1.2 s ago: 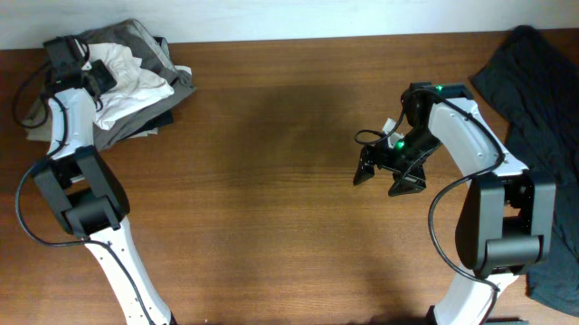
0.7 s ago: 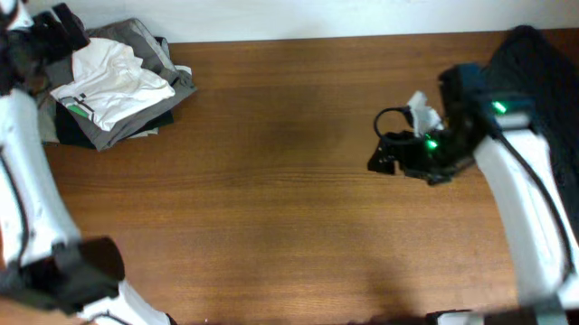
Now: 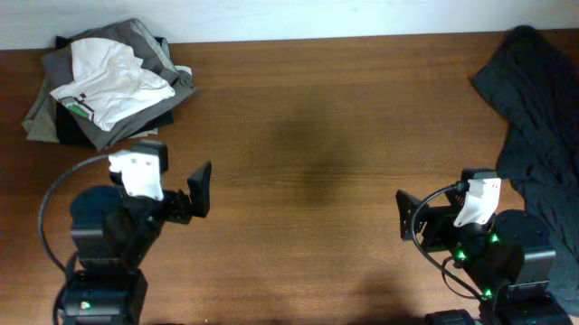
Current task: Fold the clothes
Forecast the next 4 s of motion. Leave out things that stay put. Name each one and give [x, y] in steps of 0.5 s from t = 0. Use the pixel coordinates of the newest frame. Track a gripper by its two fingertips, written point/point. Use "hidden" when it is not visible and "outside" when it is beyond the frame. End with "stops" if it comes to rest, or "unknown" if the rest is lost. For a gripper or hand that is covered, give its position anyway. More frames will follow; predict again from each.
robot's left gripper: [155, 154]/[206, 161] [169, 169]/[215, 173] [179, 177]/[221, 178] [181, 179]/[223, 180] [181, 179]/[222, 180] [167, 185]/[214, 190] [158, 197]/[208, 202] [151, 207]/[200, 206] [151, 207]/[200, 206]

